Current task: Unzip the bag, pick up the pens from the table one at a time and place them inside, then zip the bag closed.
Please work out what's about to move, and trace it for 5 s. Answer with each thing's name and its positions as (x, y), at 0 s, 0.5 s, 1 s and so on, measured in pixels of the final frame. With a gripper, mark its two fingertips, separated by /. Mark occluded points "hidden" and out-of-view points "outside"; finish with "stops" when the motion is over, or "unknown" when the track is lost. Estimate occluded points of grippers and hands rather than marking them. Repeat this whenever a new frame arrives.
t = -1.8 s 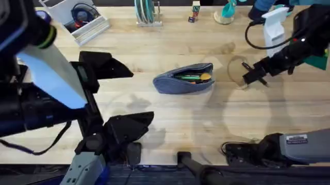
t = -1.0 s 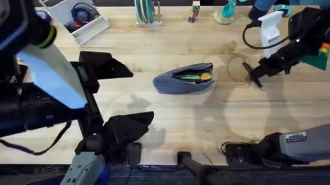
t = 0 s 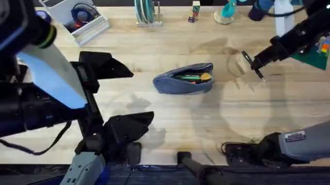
black pen: (254, 66) (229, 62) (219, 67) (211, 63) (200, 71) (196, 72) (194, 73) (192, 75) stops
robot's right gripper: (253, 67)/(254, 67) (232, 64)/(232, 64) (223, 70)/(223, 70) (214, 64)/(214, 64) (207, 73)/(207, 73) (201, 73)/(201, 73) (200, 73)/(200, 72) (205, 84)/(194, 62) (204, 84)/(194, 63) (195, 74)/(198, 56) (194, 68)/(199, 52)

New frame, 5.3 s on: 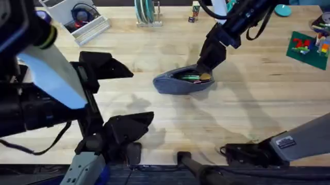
robot's left gripper: (133, 76)/(152, 109) (132, 76)/(148, 110) (147, 81)/(153, 110) (156, 74)/(157, 99) (154, 68)/(155, 92) stops
robot's right gripper: (194, 70)/(200, 55) (194, 69)/(199, 54) (194, 70)/(200, 55) (194, 70)/(200, 55) (194, 70)/(200, 55) (194, 70)/(200, 55) (190, 67)/(205, 62) (178, 67)/(193, 67) (175, 76)/(196, 71) (186, 90)/(207, 84) (185, 81)/(204, 78)

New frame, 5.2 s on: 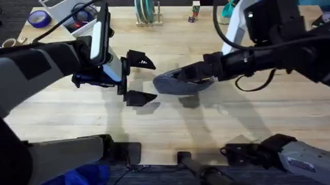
robot's right gripper: (180, 78)/(197, 76) (171, 77)/(187, 77) (168, 74)/(183, 73) (159, 76)/(174, 74) (154, 81)/(168, 78) (154, 81)/(166, 80) (157, 72)/(163, 74) (157, 72)/(161, 75) (158, 63)/(158, 65) (156, 54)/(158, 56) (165, 69)/(181, 65)

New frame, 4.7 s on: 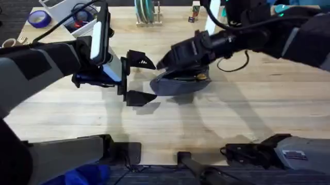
robot's left gripper: (155, 69)/(157, 94) (151, 71)/(153, 95) (143, 73)/(145, 98) (138, 72)/(142, 97) stops
robot's right gripper: (158, 64)/(166, 67) (162, 68)/(181, 58) (150, 84)/(173, 69) (144, 88)/(170, 74) (143, 78)/(174, 79) (144, 69)/(172, 86) (143, 77)/(168, 95) (143, 73)/(166, 91) (144, 72)/(165, 91) stops

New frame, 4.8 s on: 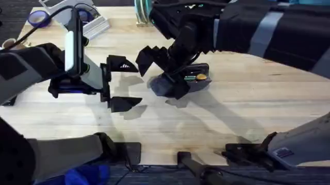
robot's left gripper: (138, 72)/(142, 97) (138, 72)/(142, 97) (138, 72)/(142, 97) (138, 72)/(142, 97) (138, 72)/(142, 97) (138, 72)/(142, 97) (138, 72)/(142, 97) (140, 70)/(143, 94) (151, 70)/(154, 94) (157, 72)/(160, 93) (158, 71)/(161, 92)
robot's right gripper: (145, 75)/(165, 94) (144, 73)/(164, 92) (145, 73)/(164, 92) (145, 76)/(164, 94) (154, 85)/(155, 85) (154, 83)/(154, 83) (155, 79)/(155, 79) stops

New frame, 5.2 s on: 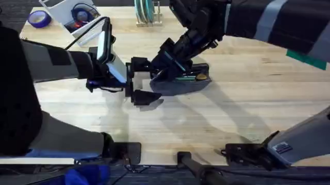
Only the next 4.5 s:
robot's left gripper: (158, 71)/(161, 92) (154, 72)/(157, 94) (154, 72)/(157, 94) (154, 72)/(157, 94) (155, 81)/(155, 84) stops
robot's right gripper: (155, 78)/(155, 78) (155, 78)/(155, 78) (155, 78)/(155, 78) (155, 78)/(155, 78) (155, 78)/(155, 78) (155, 78)/(155, 78) (163, 77)/(163, 77) (173, 75)/(173, 75) (181, 73)/(181, 73) (192, 69)/(192, 69)

